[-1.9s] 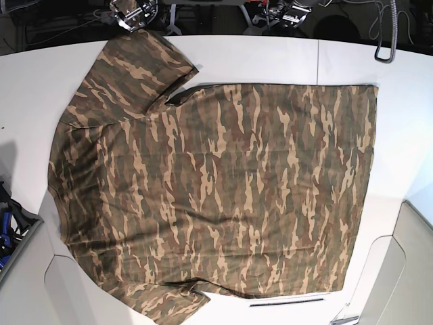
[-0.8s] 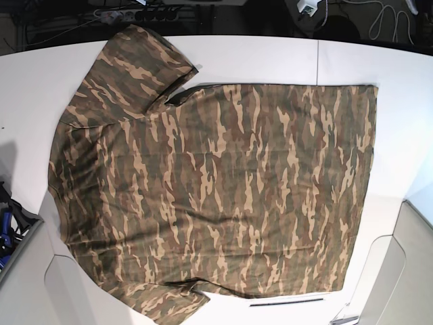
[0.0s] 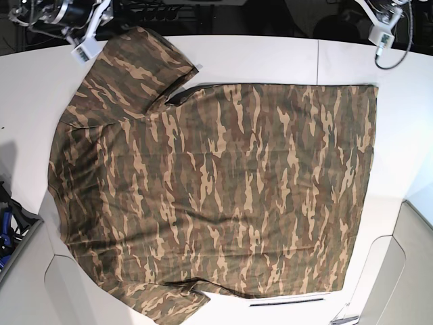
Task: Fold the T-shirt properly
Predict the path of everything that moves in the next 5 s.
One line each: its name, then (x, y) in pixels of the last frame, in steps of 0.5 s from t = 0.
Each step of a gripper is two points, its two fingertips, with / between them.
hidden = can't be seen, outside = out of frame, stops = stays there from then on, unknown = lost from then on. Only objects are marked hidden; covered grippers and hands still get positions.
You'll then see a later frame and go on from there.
camouflage T-shirt: (208, 180) (208, 180) (208, 180) (208, 180) (208, 180) (208, 180) (209, 178) (209, 193) (210, 212) (212, 218) (211, 219)
robot's left gripper: (348, 24)/(336, 19) (369, 62)/(351, 54) (384, 92)/(364, 87) (371, 94)/(354, 92) (367, 107)/(349, 105) (359, 106)/(358, 105) (370, 109)/(368, 108) (378, 137)/(376, 137) (375, 164)/(373, 164) (364, 188)/(363, 188) (364, 193)/(362, 192)
robot's right gripper: (132, 23)/(123, 29) (88, 61)/(70, 68) (86, 59)/(69, 63) (103, 69)/(89, 70) (118, 67)/(103, 67) (125, 65)/(125, 65) (125, 52)/(125, 52) (90, 111)/(90, 111) (90, 158)/(90, 158) (109, 202)/(109, 202) (120, 207)/(111, 205)

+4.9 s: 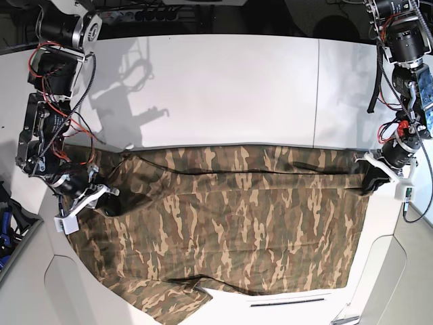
camouflage T-shirt: (211, 219) (211, 219) (210, 219) (210, 219) (210, 219) (210, 219) (210, 218) (210, 198) (207, 173) (203, 155) (199, 149)
robot's left gripper: (363, 193)/(362, 193) (371, 190)/(352, 189) (388, 183)/(371, 187) (380, 160)/(363, 165) (380, 160)/(363, 170) (358, 166)/(340, 172) (341, 165)/(339, 165) (355, 142)/(354, 142) (355, 116)/(353, 116) (360, 95)/(358, 95) (356, 93)/(354, 92)
robot's right gripper: (115, 210)/(115, 210) (125, 196)/(108, 192) (82, 176)/(68, 169) (62, 157)/(49, 148) (70, 161)/(58, 152) (88, 168)/(81, 164) (90, 159)/(89, 159) (74, 134)/(73, 134) (74, 104)/(73, 104) (65, 73)/(64, 72) (58, 72)/(54, 71)

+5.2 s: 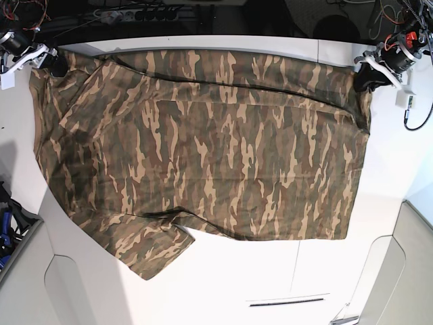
camouflage T-shirt: (198, 146) (198, 146) (198, 146) (198, 146) (198, 146) (198, 146) (198, 146) (199, 146) (200, 144) (202, 138) (199, 125)
robot's left gripper: (358, 91)/(350, 89) (403, 105)/(395, 105) (416, 131)/(403, 132) (408, 179)/(392, 178) (386, 198)/(371, 200) (375, 189)/(363, 194) (359, 193)/(347, 197) (342, 193)/(335, 194) (349, 198)/(348, 198) (351, 197)/(349, 196) (350, 162)/(349, 161)
robot's right gripper: (61, 73)/(50, 70) (27, 87)/(17, 81) outside (5, 186)/outside (28, 208)/(17, 200) (39, 191)/(28, 182) (66, 198)/(54, 191) (83, 199)/(73, 194) (83, 191)/(81, 190) (78, 179)/(77, 179) (65, 153)/(64, 153)

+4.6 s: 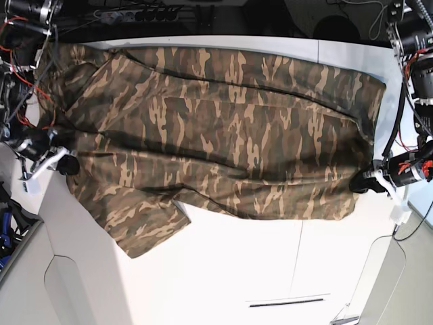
camouflage T-shirt: (202, 135) (199, 122) (198, 118) (198, 118) (198, 118) (199, 118) (200, 117) (202, 115) (201, 105) (201, 95) (200, 90)
robot's left gripper: (352, 190)/(351, 189) (350, 155)/(348, 155) (353, 145)/(341, 141) (379, 165)/(368, 163) (378, 189)/(362, 190) (353, 184)/(337, 184) (349, 183)/(335, 183) (345, 183)/(344, 183) (344, 186)/(344, 186) (361, 161)/(361, 161) (357, 133)/(356, 132)
robot's right gripper: (75, 172)/(73, 172) (66, 146)/(65, 146) (75, 137)/(60, 137) (65, 171)/(50, 169) (66, 199)/(52, 196) (76, 188)/(63, 183) (112, 185)/(99, 182) (122, 180)/(122, 180) (100, 173)/(99, 173) (87, 133)/(86, 133) (86, 92)/(86, 92)

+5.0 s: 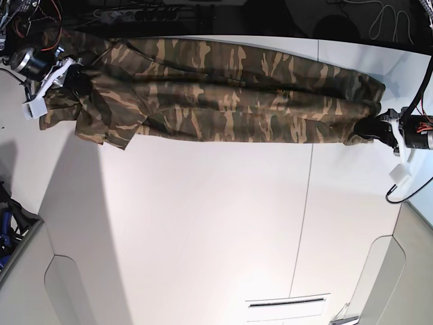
camouflage T-shirt: (200, 90) (200, 90) (199, 90) (198, 92) (197, 93) (196, 98) (196, 101) (196, 103) (197, 106) stops
robot's left gripper: (357, 133)/(356, 132) (362, 137)/(353, 130) (379, 155)/(371, 151) (383, 158)/(374, 154) (383, 158)/(374, 154) (382, 134)/(371, 128) (384, 120)/(368, 113) (364, 114)/(347, 107) (381, 119)/(362, 114) (379, 119)/(360, 114) (366, 117)/(348, 114)
robot's right gripper: (86, 92)/(86, 92) (93, 87)/(71, 91) (86, 78)/(64, 81) (77, 77)/(54, 78) (73, 96)/(51, 97) (74, 107)/(54, 104) (72, 120)/(53, 117) stops

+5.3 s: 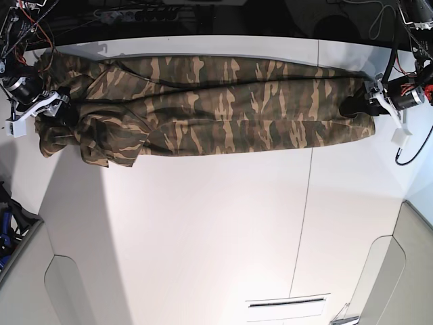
camouflage T-shirt: (197, 108) (189, 109) (181, 110) (170, 110) (161, 110) stops
robot's left gripper: (355, 112)/(342, 109) (360, 128)/(359, 127) (320, 131)/(318, 129) (240, 123)/(238, 121) (210, 134)/(191, 111) (203, 138)/(184, 116) (233, 148)/(212, 129) (241, 146)/(220, 127) (241, 146)/(220, 127) (241, 146)/(220, 127) (245, 145)/(224, 126)
robot's right gripper: (75, 120)/(56, 116) (76, 120)/(57, 116) (76, 119)/(58, 116) (77, 119)/(58, 115) (77, 118)/(59, 115) (78, 119)/(60, 116) (65, 130)/(44, 130) (35, 133)/(15, 130) (53, 112)/(37, 107) (74, 115)/(59, 111) (68, 108)/(53, 106)

